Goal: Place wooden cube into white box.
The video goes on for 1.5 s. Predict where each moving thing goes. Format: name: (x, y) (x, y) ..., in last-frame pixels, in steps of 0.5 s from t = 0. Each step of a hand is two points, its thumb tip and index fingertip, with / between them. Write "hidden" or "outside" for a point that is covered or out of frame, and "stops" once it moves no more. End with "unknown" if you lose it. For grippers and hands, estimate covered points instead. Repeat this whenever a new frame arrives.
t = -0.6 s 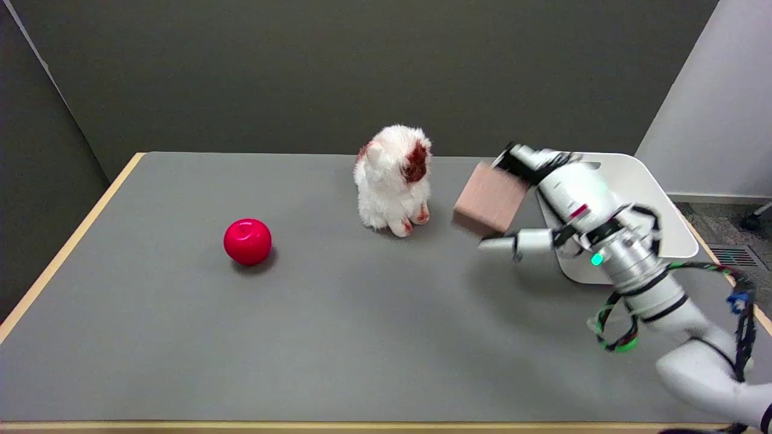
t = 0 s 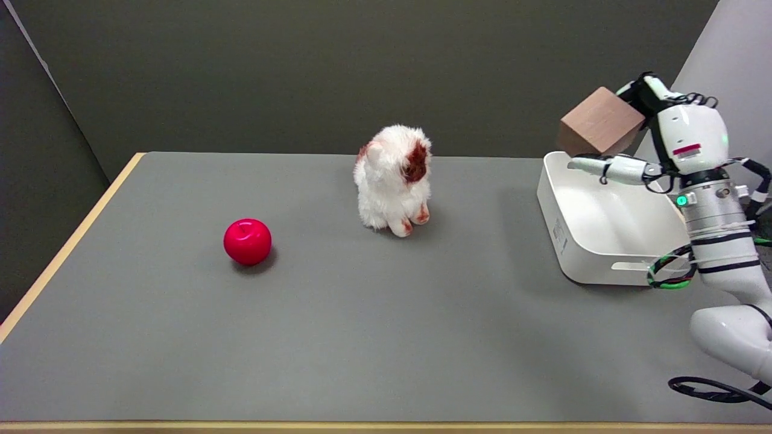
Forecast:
wooden cube: (601, 125) (608, 152) (604, 202) (608, 236)
white robot hand: (569, 164)/(616, 95) (589, 163)/(627, 106) (588, 160)/(618, 100) (574, 160)/(612, 93)

